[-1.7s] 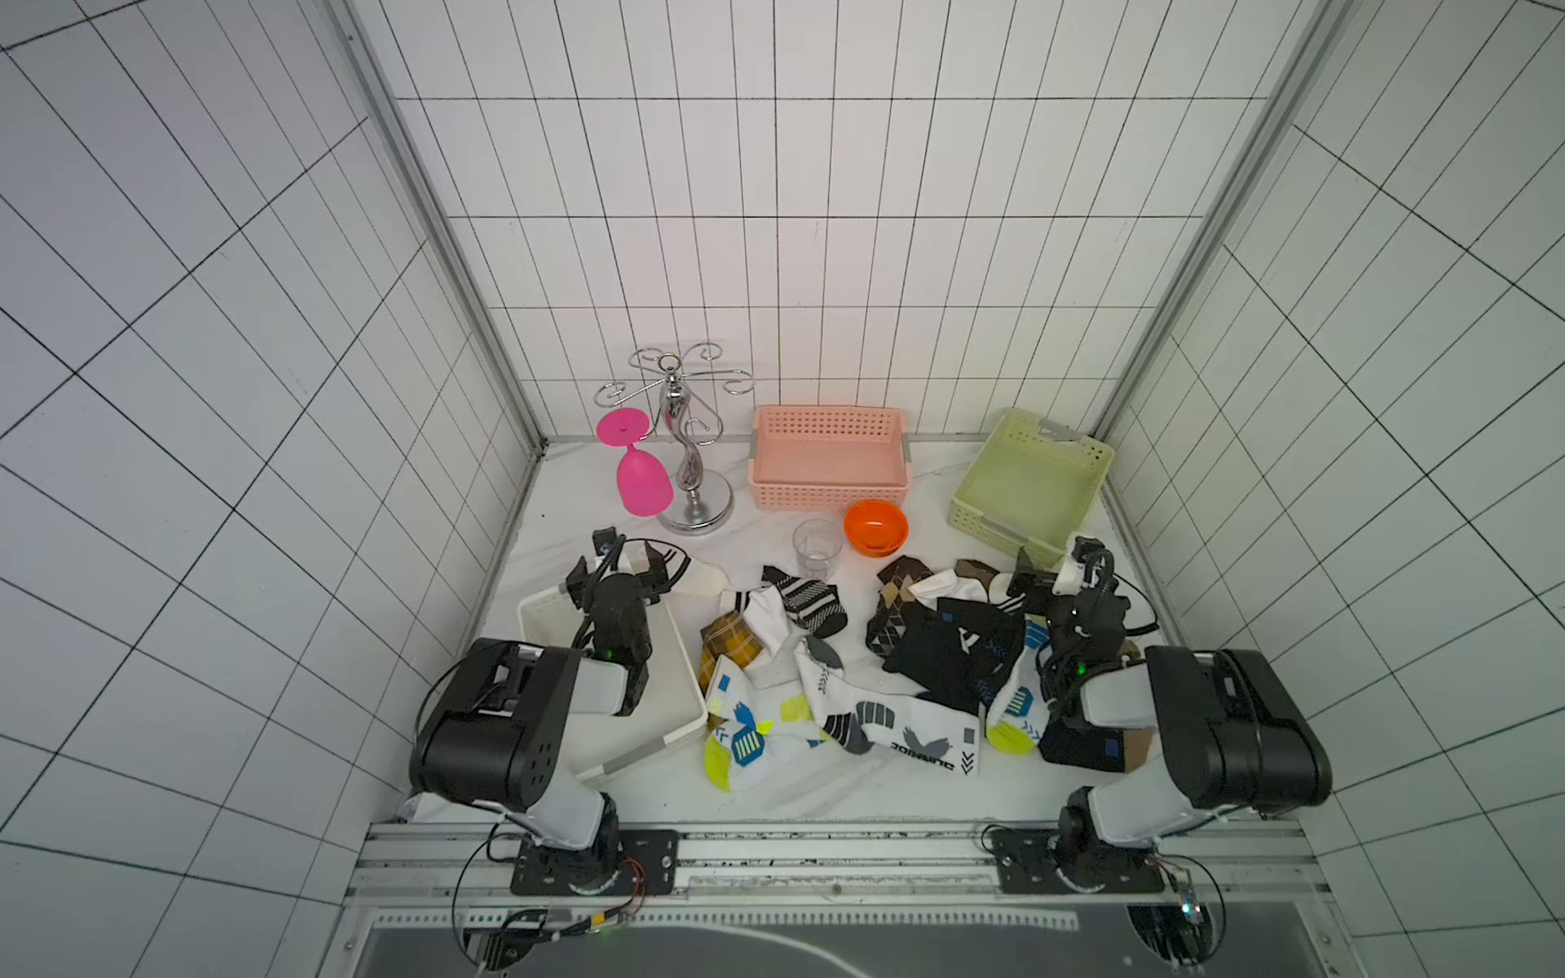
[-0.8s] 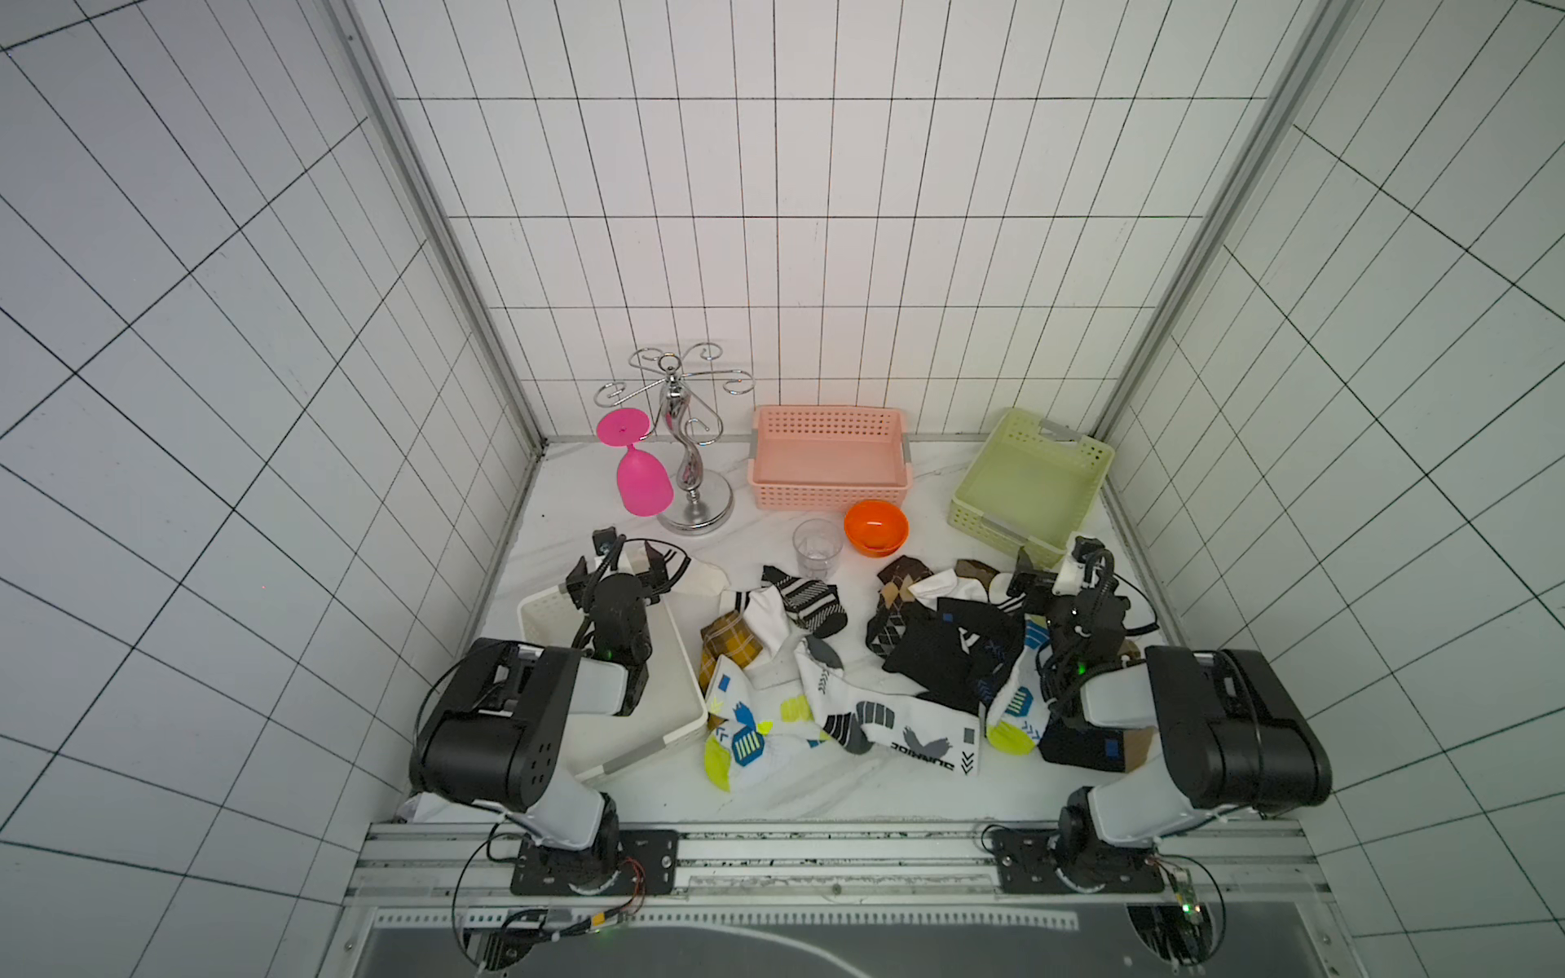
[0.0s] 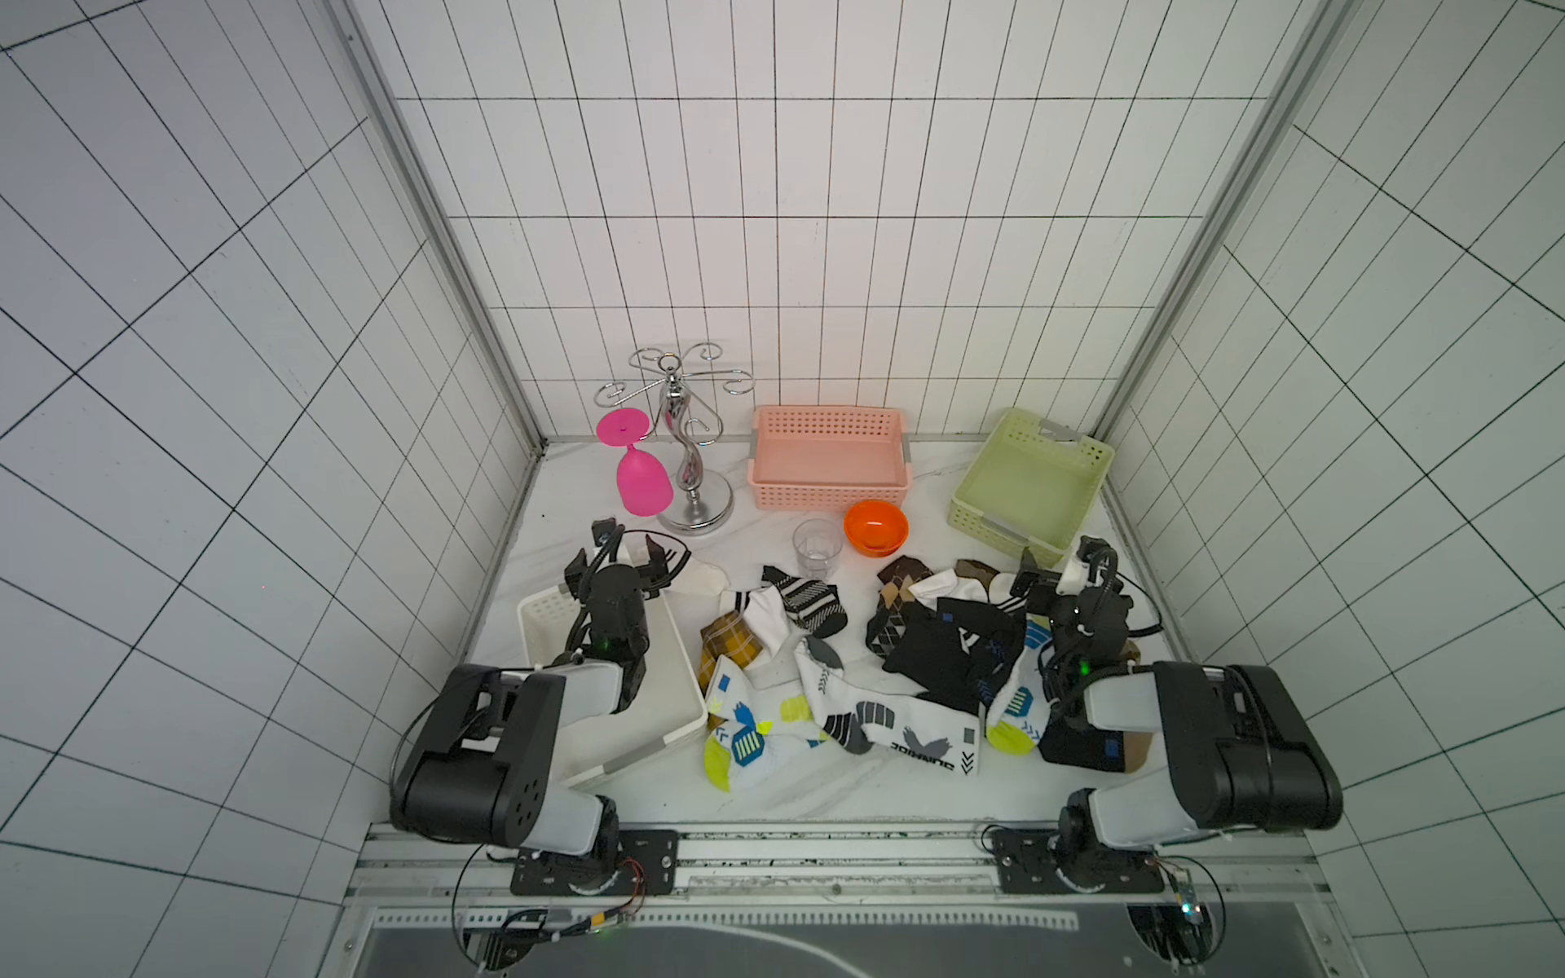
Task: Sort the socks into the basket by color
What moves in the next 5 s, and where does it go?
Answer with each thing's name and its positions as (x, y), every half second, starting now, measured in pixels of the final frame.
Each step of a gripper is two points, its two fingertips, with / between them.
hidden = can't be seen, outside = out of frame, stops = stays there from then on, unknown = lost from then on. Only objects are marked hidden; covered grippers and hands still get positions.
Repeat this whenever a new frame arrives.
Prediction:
white sock with gray pattern: (885, 719) (885, 719) (885, 719) (885, 719) (885, 719) (888, 718) (881, 692) (826, 607) (675, 540) (603, 586) (609, 630)
left gripper: (575, 572)/(658, 557) (649, 572)/(719, 566) (724, 572)/(780, 575) (764, 632)/(808, 619) (805, 692)/(836, 663) (814, 685)/(833, 669) (816, 649)/(826, 642) (778, 575)/(787, 569) (655, 532)/(665, 527) (595, 574)/(604, 570) (594, 612)/(624, 608)
right gripper: (1027, 575)/(1108, 579) (999, 555)/(1066, 559) (971, 535)/(1025, 538) (961, 549)/(1014, 553) (951, 562)/(1003, 567) (951, 562)/(1003, 567) (949, 562)/(1001, 567) (943, 563)/(995, 568) (935, 566)/(988, 571) stops

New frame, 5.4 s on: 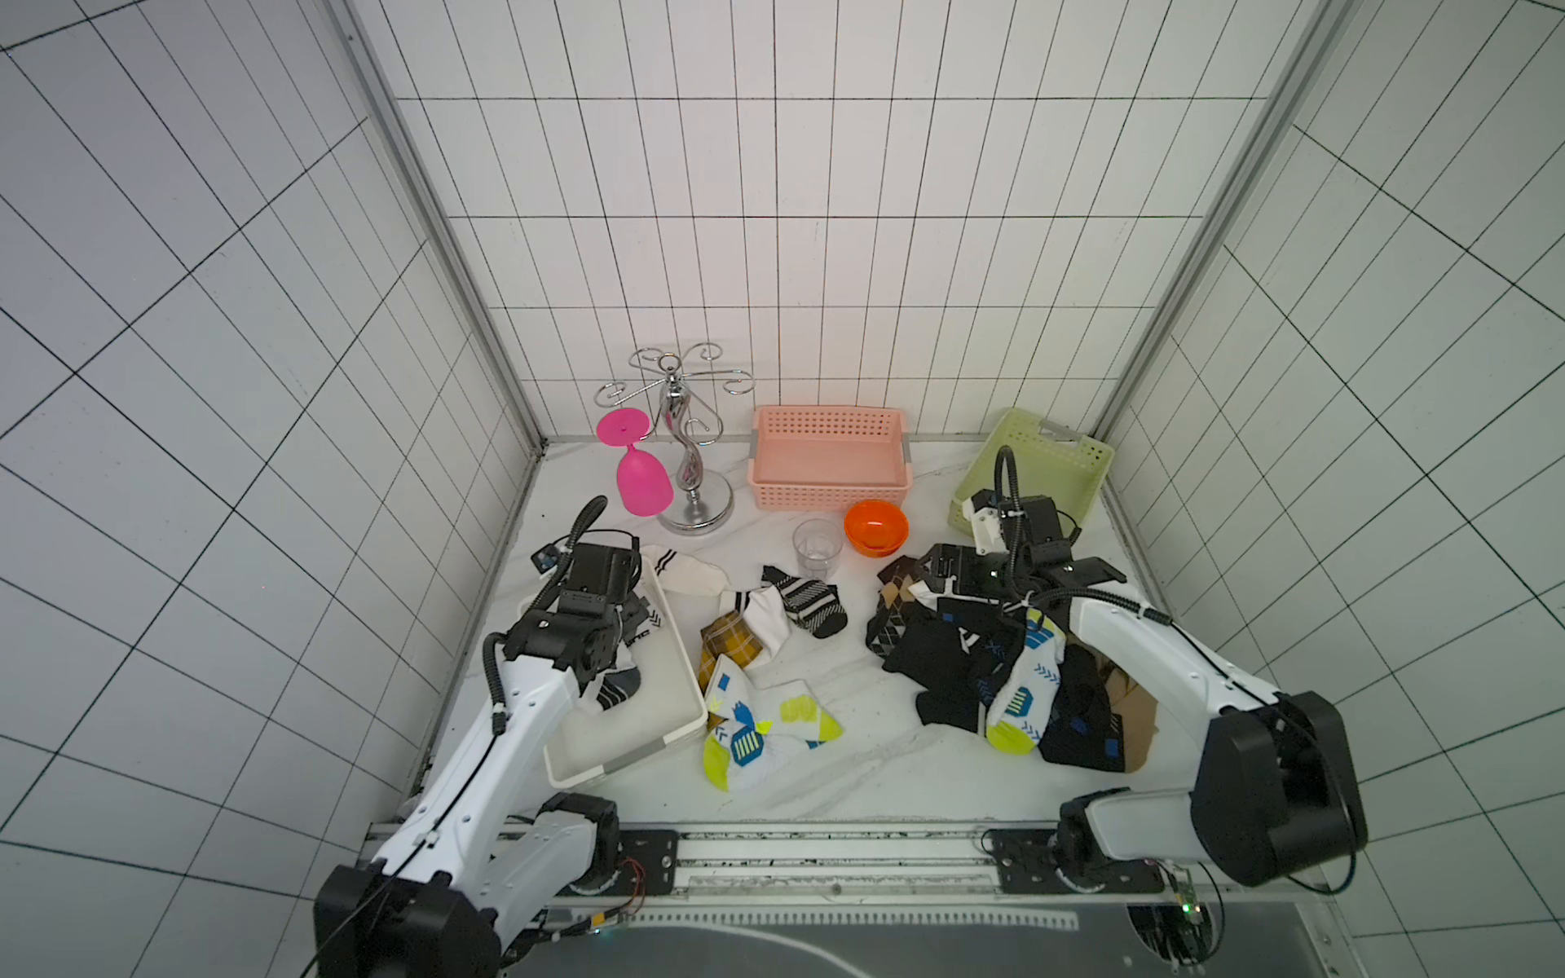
black sock with blue marks: (983, 636) (983, 636) (983, 636) (983, 636) (983, 636) (983, 636) (981, 634) (978, 612) (981, 561) (969, 505) (983, 454)
left gripper: (584, 628)/(641, 623) (626, 610)/(683, 602) (694, 589)/(745, 584) (723, 578)/(769, 572) (727, 572)/(773, 566) stops
right gripper: (924, 572)/(978, 577) (931, 584)/(984, 588) (949, 606)/(999, 608) (962, 616)/(1006, 618) (973, 622)/(1002, 625) (983, 628)/(998, 631) (985, 628)/(996, 631) (987, 607)/(997, 610) (990, 555)/(999, 557) (992, 487)/(1002, 489) (1009, 430)/(1019, 432)

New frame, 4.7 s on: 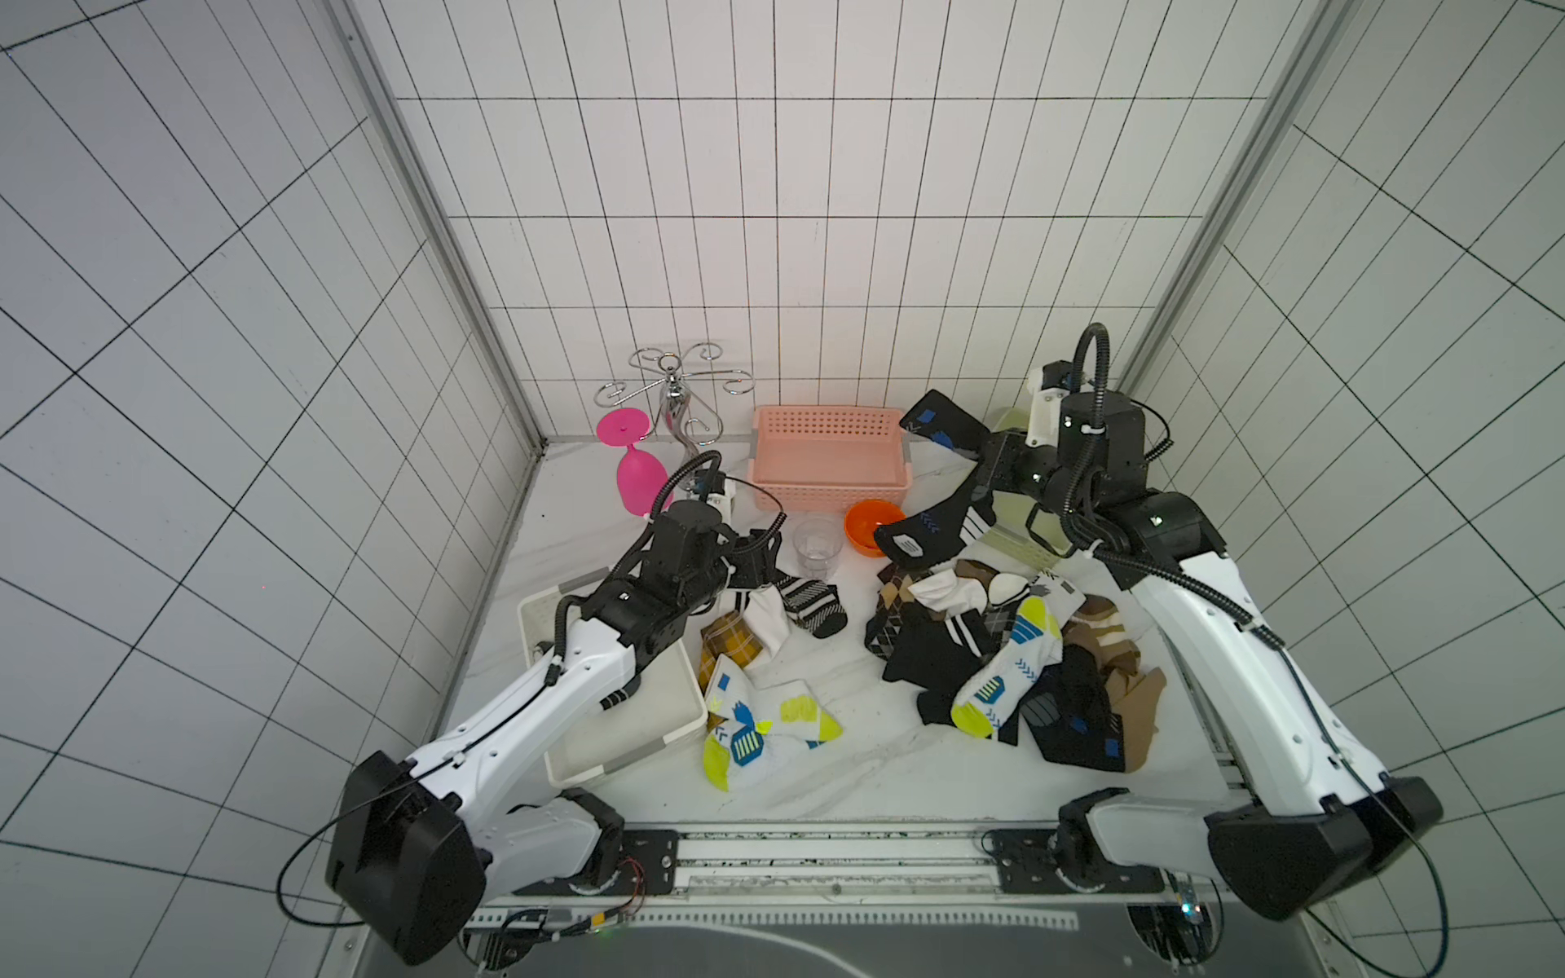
black sock with blue marks: (961, 482) (998, 435) (1026, 405) (1020, 435) (1019, 461) (1018, 486) (1019, 503) stops
left gripper: (731, 570)/(778, 562) (731, 564)/(778, 557) (731, 560)/(778, 553) (732, 562)/(778, 554) (736, 570)/(782, 563) (741, 579)/(785, 572) (749, 607)/(791, 596) (778, 690)/(817, 668) (795, 743)/(829, 719) (800, 731)/(809, 724) (805, 702)/(814, 694)
right gripper: (993, 457)/(1003, 460) (1020, 411)/(1030, 413) (1039, 380)/(1049, 382) (1024, 410)/(1037, 413) (1011, 440)/(1036, 447) (998, 471)/(1035, 481) (966, 476)/(1010, 488) (948, 485)/(992, 496) (954, 494)/(998, 504) (968, 496)/(1012, 506) (968, 496)/(1012, 506)

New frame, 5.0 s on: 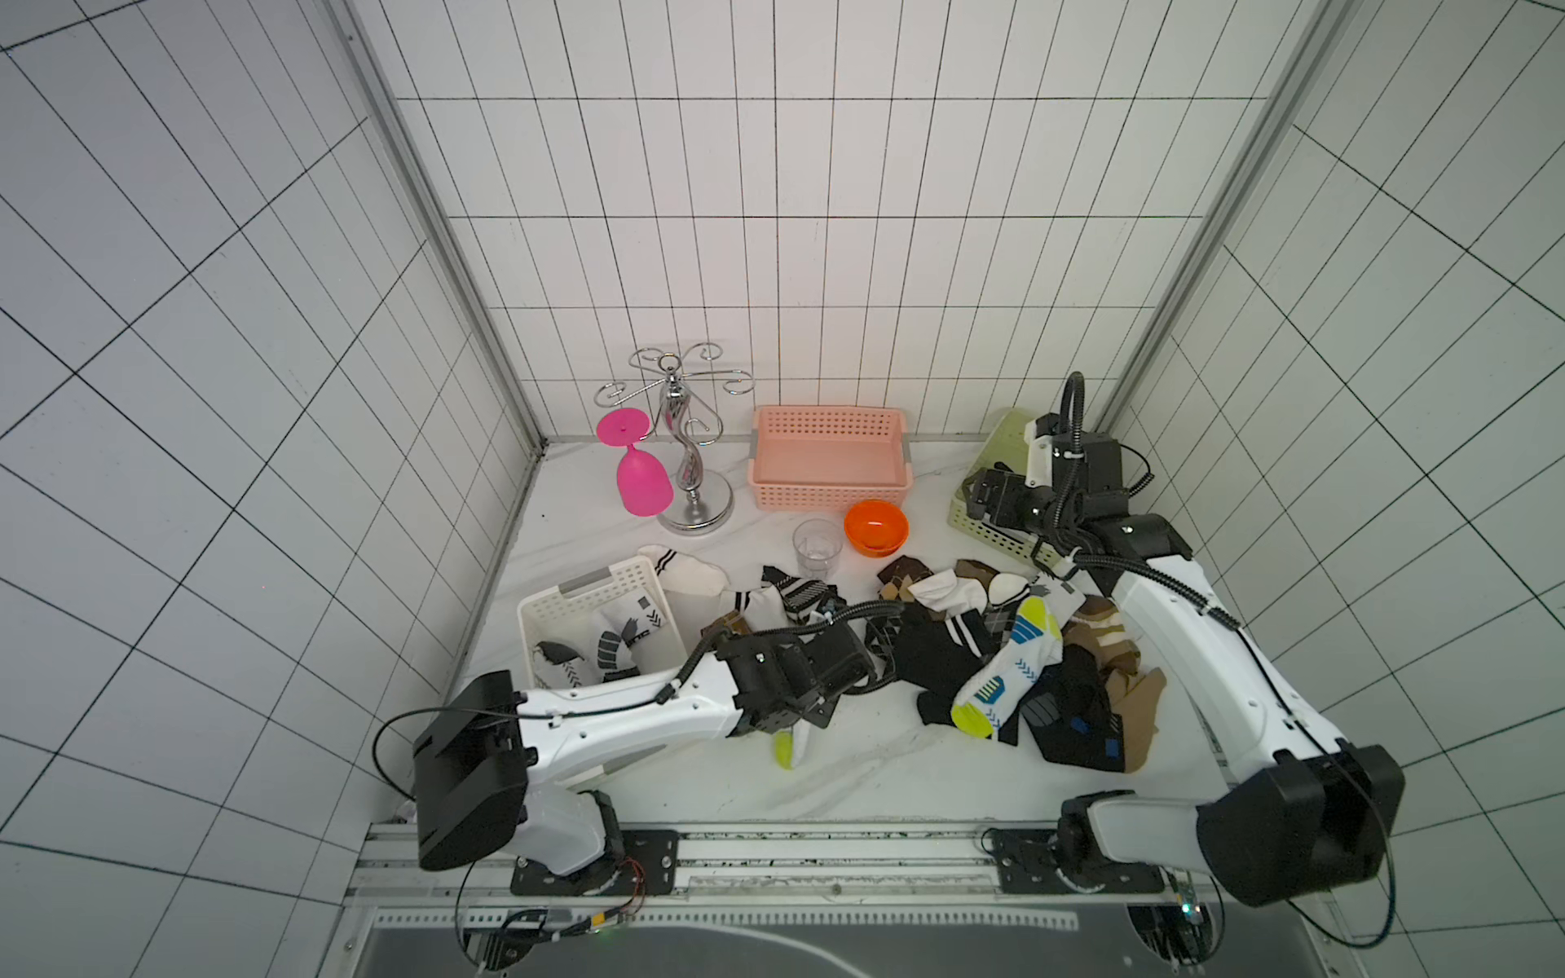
white, lime and blue sock: (787, 716) (714, 669) (661, 652) (638, 679) (622, 700) stops
plain black sock: (929, 653) (929, 653) (929, 653) (929, 653) (929, 653) (929, 653) (929, 653) (929, 653) (929, 653) (928, 637) (927, 611)
left gripper: (805, 702)/(814, 694) (725, 645)/(735, 639) (666, 621)/(676, 617) (637, 647)/(647, 643) (612, 665)/(631, 662) (610, 653)/(658, 643) (654, 614)/(706, 602) (704, 589)/(752, 581) (727, 584)/(774, 577) stops
right gripper: (968, 496)/(1012, 506) (964, 496)/(1008, 506) (960, 501)/(1004, 511) (956, 512)/(1000, 522) (954, 521)/(998, 531) (952, 521)/(996, 531) (932, 544)/(978, 554) (900, 602)/(945, 609) (899, 644)/(929, 647) (913, 633)/(929, 635) (922, 599)/(932, 601)

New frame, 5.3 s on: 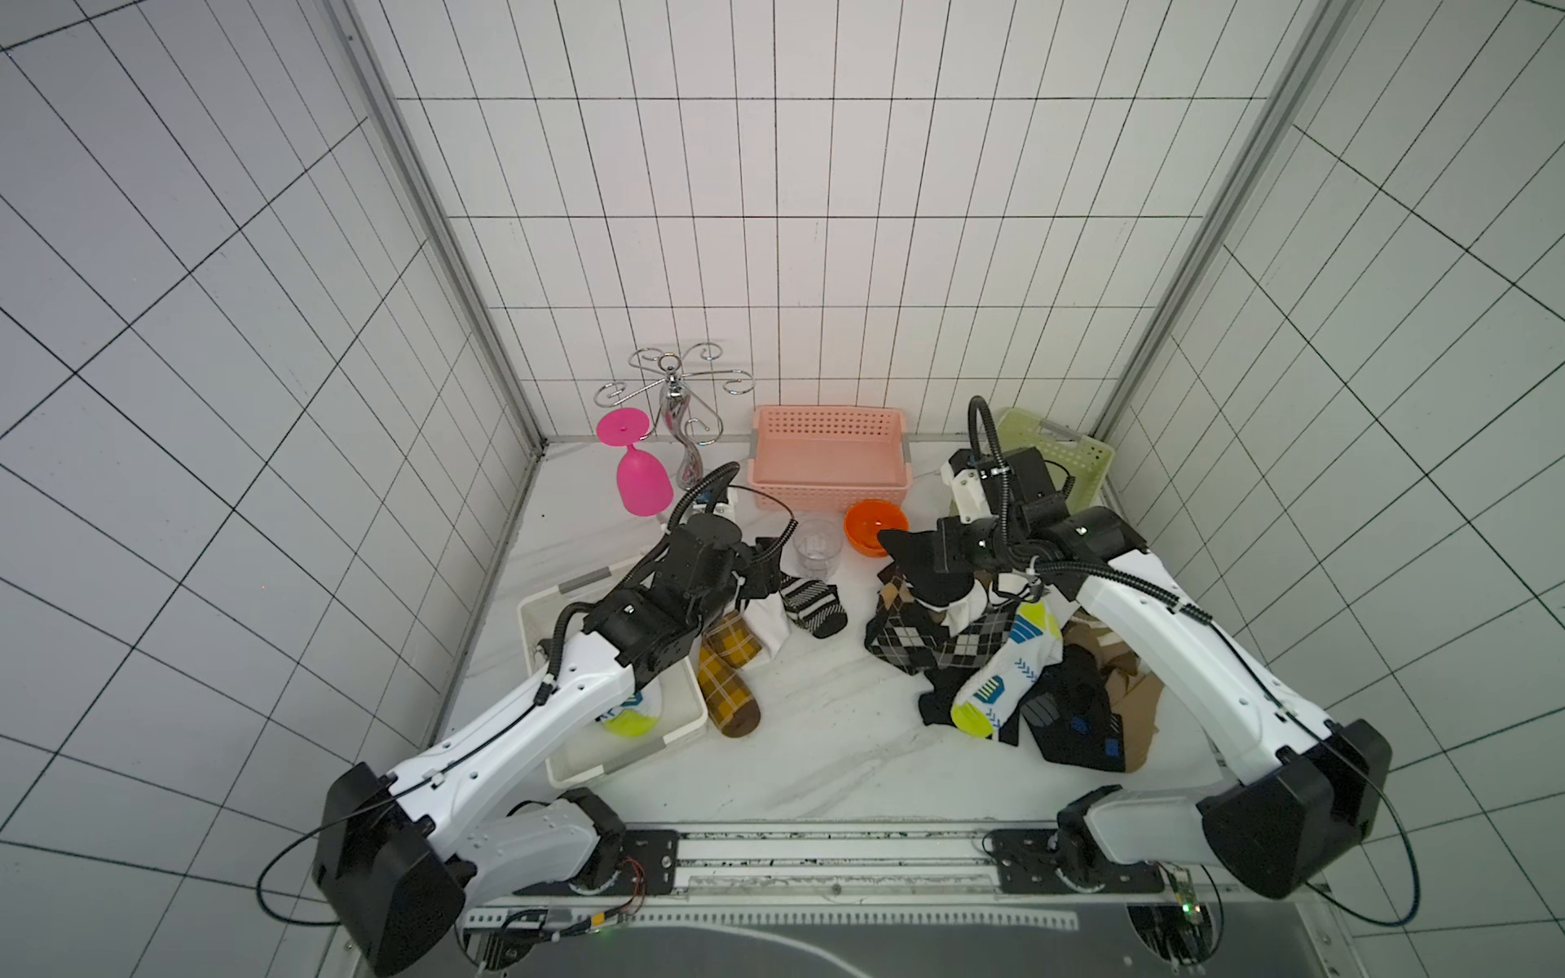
plain black sock: (932, 562) (965, 493) (1010, 452) (1014, 473) (1017, 494) (1019, 495) (1020, 496) (1020, 496) (1020, 496) hidden hidden
white sock with black cuff stripes: (760, 616) (760, 616) (760, 616) (760, 616) (760, 616) (760, 616) (760, 616) (760, 616) (760, 616) (757, 611) (721, 604)
left gripper: (734, 584)/(780, 577) (743, 588)/(789, 581) (751, 594)/(797, 587) (756, 598)/(801, 589) (760, 601)/(805, 592) (759, 609)/(802, 604) (758, 616)/(800, 616) (758, 617)/(789, 625) (765, 619)/(775, 621) (762, 606)/(772, 607) (724, 589)/(734, 589)
right gripper: (936, 548)/(946, 550) (970, 489)/(980, 491) (1015, 450)/(1025, 452) (1014, 468)/(1033, 474) (1012, 487)/(1042, 496) (994, 455)/(1029, 467) (976, 423)/(1017, 438) (950, 455)/(994, 470) (946, 465)/(990, 479) (934, 472)/(978, 484) (917, 482)/(961, 494)

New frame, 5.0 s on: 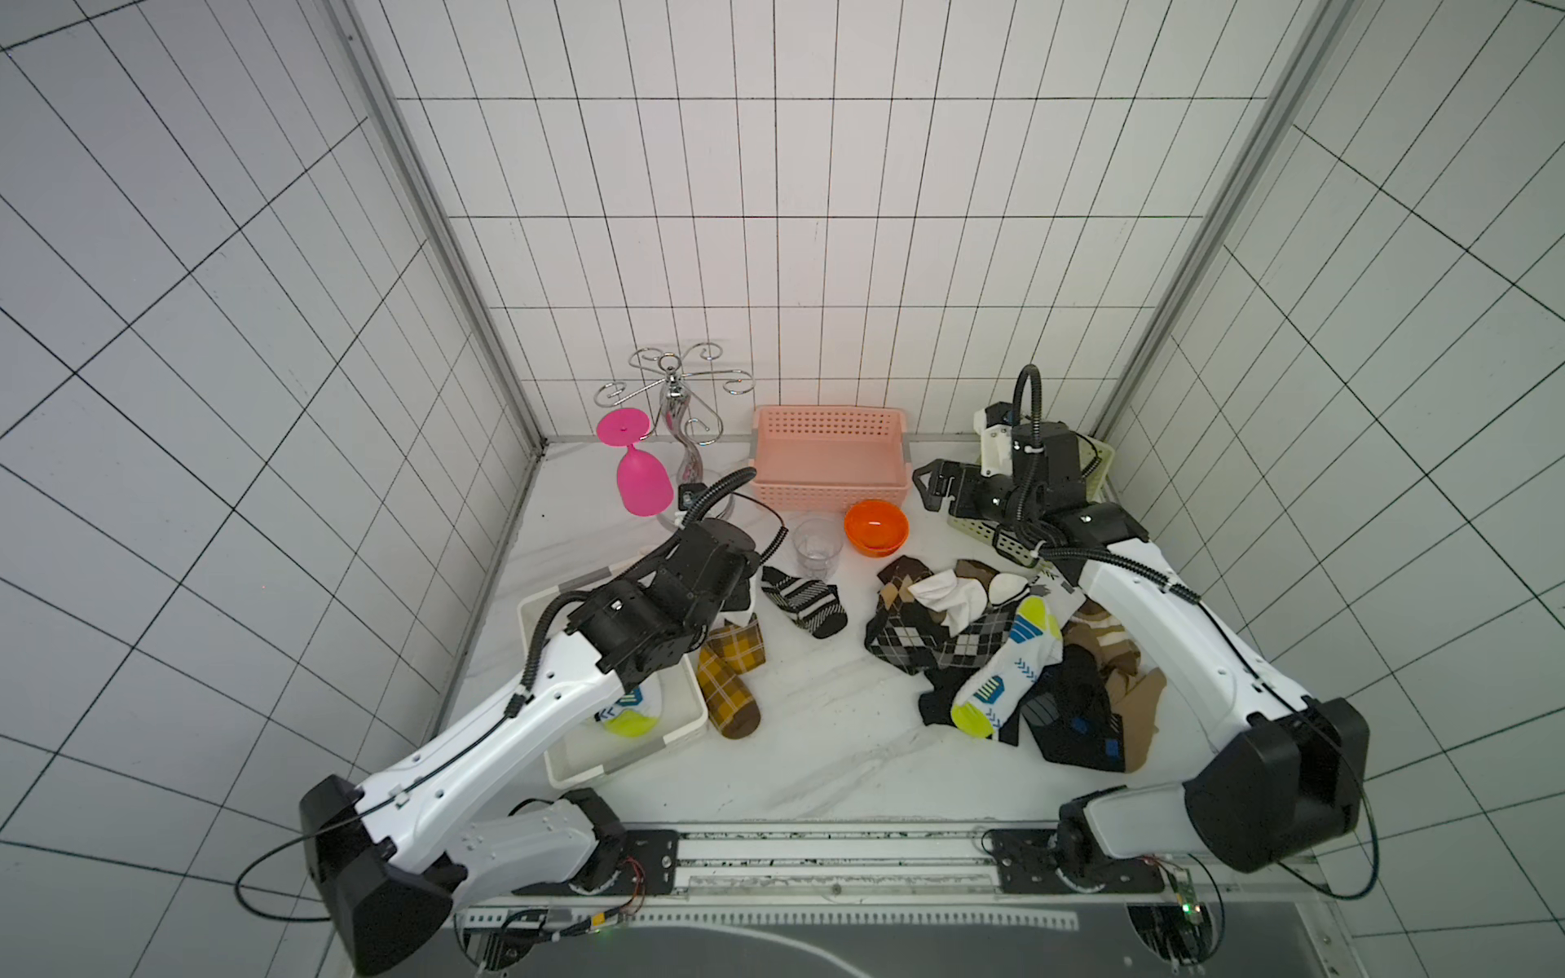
white sock with black cuff stripes: (721, 604) (636, 643) (616, 677) (628, 677) stops
left gripper: (724, 589)/(734, 589) (643, 601)/(653, 601) (621, 653)/(631, 653) (609, 657)/(631, 653) (604, 652)/(640, 645) (600, 646)/(651, 635) (599, 636)/(656, 623) (602, 628)/(661, 616) (606, 616)/(665, 604) (609, 613)/(668, 601) (616, 604)/(672, 592)
right gripper: (917, 482)/(961, 494) (895, 504)/(942, 513) (890, 521)/(936, 531) (880, 535)/(926, 545) (851, 566)/(892, 580) (818, 602)/(852, 620) (791, 613)/(820, 633) (788, 609)/(811, 628) (792, 604)/(809, 619) stops

